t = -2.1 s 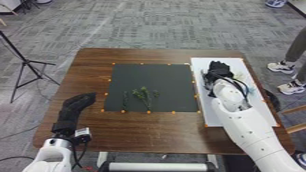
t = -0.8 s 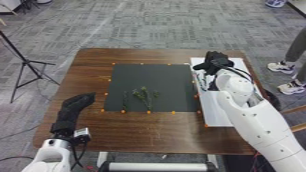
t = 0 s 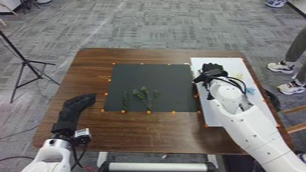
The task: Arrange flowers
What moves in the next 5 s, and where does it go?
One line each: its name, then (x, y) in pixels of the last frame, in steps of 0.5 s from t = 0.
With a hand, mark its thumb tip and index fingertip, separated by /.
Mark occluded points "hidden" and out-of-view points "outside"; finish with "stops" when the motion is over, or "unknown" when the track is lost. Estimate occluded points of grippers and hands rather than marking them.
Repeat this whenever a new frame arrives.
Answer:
right robot hand: (193, 81)/(203, 70) (200, 79)/(203, 71) (198, 71)/(201, 62) (187, 77)/(189, 67) (176, 88)/(178, 79) (172, 94)/(173, 85) (168, 95)/(170, 87) (164, 96)/(167, 87) (162, 96)/(167, 87) (161, 96)/(168, 86) (168, 81)/(179, 73)

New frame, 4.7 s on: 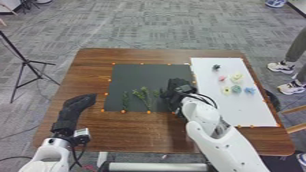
small cream-white flower: (227, 90) hidden (227, 90) (227, 90) hidden hidden hidden hidden hidden (172, 73) (140, 75)
left robot hand: (93, 101)/(96, 95) (93, 101)/(96, 95) (92, 101)/(96, 94) (92, 101)/(96, 94) (93, 101)/(97, 94) (94, 100)/(98, 93) (94, 100)/(98, 93) (94, 99)/(98, 93) (94, 99)/(98, 93) (94, 97)/(98, 90) (87, 96)/(91, 89)
right robot hand: (160, 96)/(169, 86) (175, 72)/(186, 65) (200, 59)/(212, 46) (212, 83)/(222, 73) (217, 91)/(226, 81) (222, 91)/(229, 82) (222, 92)/(227, 82) (222, 91)/(223, 83) (211, 78)/(214, 69) (170, 77)/(171, 68) (139, 80)/(138, 71)

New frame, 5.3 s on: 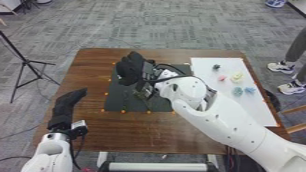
small cream-white flower: (120, 77) (120, 85) (112, 91) (115, 90) (115, 93) (116, 90) (117, 90) (116, 92) (118, 101) stops
left robot hand: (83, 95)/(87, 88) (82, 91)/(81, 83) (83, 89)/(81, 82) (85, 88)/(85, 80) (87, 86)/(87, 79) (85, 89)/(85, 82) (85, 90)/(85, 83) (85, 90)/(85, 82) (85, 89)/(85, 82) (85, 89)/(84, 82) (82, 89)/(80, 82)
right robot hand: (120, 82)/(118, 72) (118, 89)/(117, 80) (110, 95)/(109, 86) (113, 95)/(112, 86) (112, 97)/(112, 88) (114, 95)/(114, 86) (115, 95)/(115, 86) (115, 95)/(115, 86) (115, 96)/(115, 86) (117, 88)/(119, 76) (140, 54)/(145, 38)

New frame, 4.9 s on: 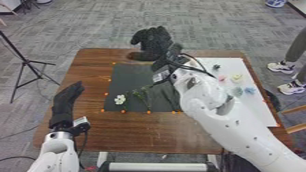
pale teal flower: (238, 91) hidden (238, 91) (238, 91) (238, 91) (238, 91) (233, 87) (183, 75) (137, 77) (126, 73) (123, 75)
left robot hand: (82, 89)/(81, 82) (80, 89)/(79, 82) (78, 92)/(77, 85) (79, 94)/(79, 86) (81, 94)/(80, 86) (81, 94)/(81, 86) (80, 94)/(80, 86) (80, 92)/(80, 85) (81, 90)/(81, 82) (83, 89)/(84, 81) (86, 88)/(87, 80)
right robot hand: (128, 56)/(131, 42) (183, 51)/(192, 30) (214, 67)/(225, 55) (228, 89)/(240, 83) (230, 95)/(242, 88) (234, 93)/(240, 88) (231, 88)/(235, 82) (182, 77)/(186, 71) (138, 80)/(139, 72) (127, 76)/(127, 69) (124, 79)/(123, 72)

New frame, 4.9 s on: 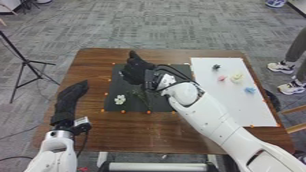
pale teal flower: (123, 74) (125, 79) (124, 81) (121, 80) (123, 81) (125, 85) (128, 86) (130, 85) stops
left robot hand: (86, 88)/(87, 80) (87, 86)/(88, 79) (87, 85)/(87, 78) (86, 85)/(87, 78) (86, 85)/(87, 78) (86, 86)/(87, 78) (87, 86)/(88, 79) (87, 86)/(89, 79) (87, 87)/(88, 80) (86, 90)/(86, 83) (87, 97)/(88, 89)
right robot hand: (123, 78)/(123, 71) (126, 83)/(123, 75) (124, 84)/(120, 76) (122, 84)/(118, 75) (124, 84)/(120, 75) (127, 88)/(123, 78) (127, 86)/(123, 74) (125, 83)/(123, 69) (148, 64)/(150, 47) (190, 46)/(198, 27) (237, 79)/(247, 67)

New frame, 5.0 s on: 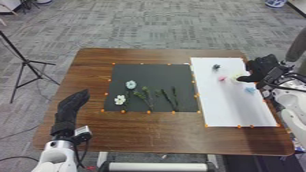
blue flower: (250, 90) (250, 90) (244, 83) (238, 77) (232, 71) (180, 77) (150, 77) (145, 76) hidden hidden (139, 83)
left robot hand: (87, 97)/(88, 89) (87, 97)/(88, 90) (87, 97)/(87, 90) (86, 97)/(86, 89) (85, 97)/(86, 89) (84, 93)/(85, 86) (86, 91)/(87, 84) (88, 90)/(89, 83) (90, 89)/(90, 82) stops
right robot hand: (237, 79)/(247, 67) (245, 88)/(254, 78) (240, 83)/(247, 74) (234, 78)/(240, 70) (229, 73)/(233, 66) (178, 79)/(179, 71) (150, 79)/(148, 71) (145, 78)/(141, 70) (142, 81)/(137, 72) (136, 85)/(131, 75) (138, 85)/(134, 76)

